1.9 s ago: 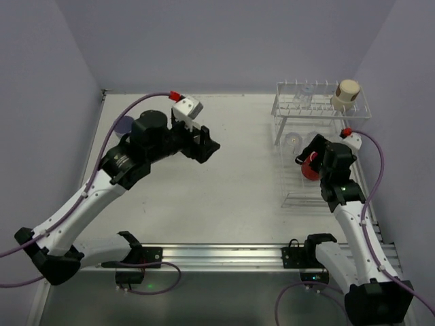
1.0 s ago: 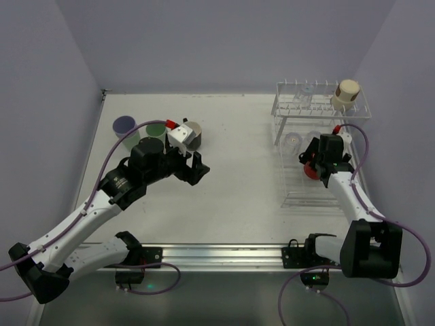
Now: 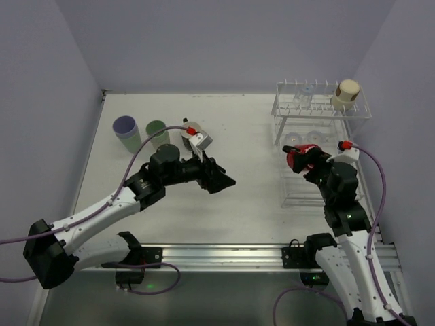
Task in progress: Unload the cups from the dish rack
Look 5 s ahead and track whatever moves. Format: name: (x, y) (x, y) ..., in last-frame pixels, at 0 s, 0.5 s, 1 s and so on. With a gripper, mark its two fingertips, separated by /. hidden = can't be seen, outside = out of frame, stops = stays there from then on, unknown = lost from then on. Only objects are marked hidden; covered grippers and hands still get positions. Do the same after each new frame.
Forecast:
red mug: (303, 158) (263, 157) (247, 159) (227, 160) hidden (222, 141) stops
clear glass tumbler: (293, 143) (293, 143) (293, 143) (293, 143) (293, 143) (293, 143) (293, 143) hidden hidden hidden (268, 155)
robot's left gripper: (225, 171)/(235, 181) (243, 169)/(249, 178) (249, 169)/(249, 170) (229, 166)/(230, 166) (231, 150)/(233, 151) (224, 144)/(228, 147) (217, 138)/(233, 146) (218, 138)/(237, 148) (215, 154)/(232, 165) (217, 155)/(233, 166) (226, 164)/(238, 173)
robot's right gripper: (296, 155)/(315, 163) (263, 157)/(271, 159) (249, 165)/(252, 166) (250, 168)/(258, 168) (256, 174)/(270, 173) (265, 171)/(284, 172) (287, 156)/(303, 162) (288, 143)/(307, 147) (284, 138)/(304, 140) (286, 140)/(303, 142) (291, 142)/(307, 146)

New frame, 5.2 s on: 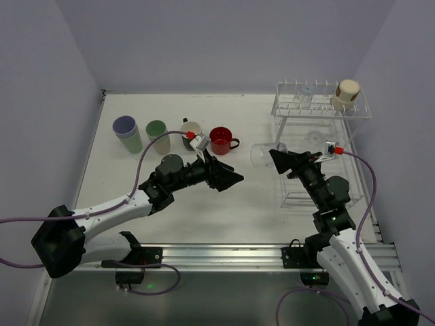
clear glass tumbler: (268, 155) (238, 163) (213, 161) (177, 171) (162, 179) (162, 179) (162, 179) hidden (162, 179) stops
robot's left gripper: (234, 168)/(243, 177) (243, 171)/(244, 172) (218, 165)/(219, 166) (173, 183)/(174, 184) (165, 180)/(171, 182) (161, 158)/(183, 162) (166, 156)/(187, 165) (172, 159)/(190, 173) (175, 162)/(192, 178) stops
robot's right gripper: (271, 150)/(281, 150) (248, 161)/(250, 161) (245, 164)/(254, 164) (250, 173)/(265, 173) (253, 176)/(270, 175) (264, 166)/(282, 169) (302, 146)/(321, 155) (304, 138)/(326, 146) (301, 141)/(321, 145) (306, 137)/(322, 141) (306, 146)/(322, 153)

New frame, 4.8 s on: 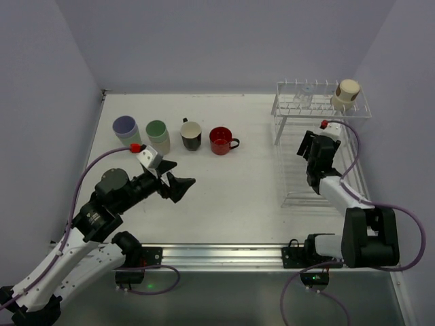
clear glass tumbler: hidden hidden (254, 168) (238, 174) (214, 166) (182, 156) hidden hidden (160, 173) stops
robot's left gripper: (177, 163)/(195, 179) (182, 164)/(199, 178) (215, 180)/(224, 186) (234, 182)/(236, 186) (232, 174)/(233, 174) (179, 162)/(180, 162) (164, 160)/(164, 160) (166, 168)/(166, 168) (165, 174)/(168, 174) (161, 160)/(177, 163) (167, 156)/(185, 164)
robot's right gripper: (306, 144)/(323, 149) (306, 143)/(320, 150) (251, 166)/(256, 165) (243, 175)/(245, 172) (238, 176)/(241, 172) (234, 182)/(241, 178) (235, 187)/(245, 182) (235, 188)/(247, 183) (235, 188)/(247, 183) (238, 173)/(252, 169) (295, 87)/(320, 92)

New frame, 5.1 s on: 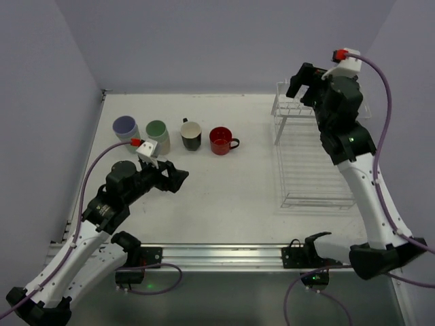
small clear glass: hidden hidden hidden hidden (232, 162) (222, 166) hidden hidden (193, 183) stops
robot's left gripper: (169, 164)/(187, 172) (172, 163)/(189, 173) (173, 164)/(190, 173) (191, 157)/(202, 165) (221, 168)/(222, 175) (229, 170)/(230, 170) (214, 163)/(216, 164) (199, 183)/(201, 184) (191, 182)/(201, 189) (188, 152)/(205, 160) (178, 168)/(194, 179)
robot's right gripper: (294, 78)/(323, 84) (296, 88)/(321, 92) (300, 84)/(313, 86) (293, 85)/(306, 86) (235, 154)/(238, 150) (225, 164)/(226, 160) (237, 177)/(248, 170) (248, 186)/(264, 180) (251, 183)/(268, 179) (280, 128)/(305, 130) (339, 86)/(366, 100)

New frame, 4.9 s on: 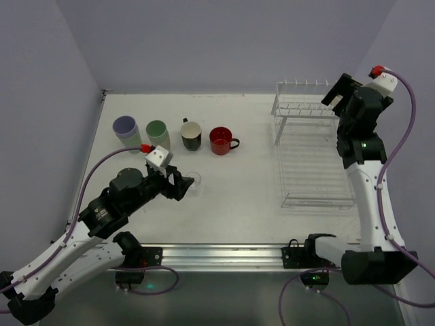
cream cup with brown band: (345, 95) (345, 95) (345, 95) (342, 82) (304, 96) (241, 147) (227, 153) (214, 154) (212, 174) (216, 180) (216, 180)
robot's left gripper: (177, 167)/(193, 178) (181, 170)/(197, 181) (182, 170)/(197, 181) (181, 168)/(196, 179) (191, 161)/(206, 171) (219, 157)/(227, 162) (229, 157)/(230, 158) (211, 157)/(212, 158) (219, 175)/(220, 175) (221, 184)/(224, 186) (215, 168)/(233, 180)
robot's right gripper: (336, 90)/(363, 104) (336, 86)/(362, 97) (340, 81)/(360, 88) (340, 74)/(359, 81) (305, 79)/(320, 85) (248, 143)/(252, 143) (239, 152)/(240, 152) (242, 172)/(252, 167) (257, 183)/(272, 178) (262, 185)/(277, 180) (263, 185)/(278, 181)

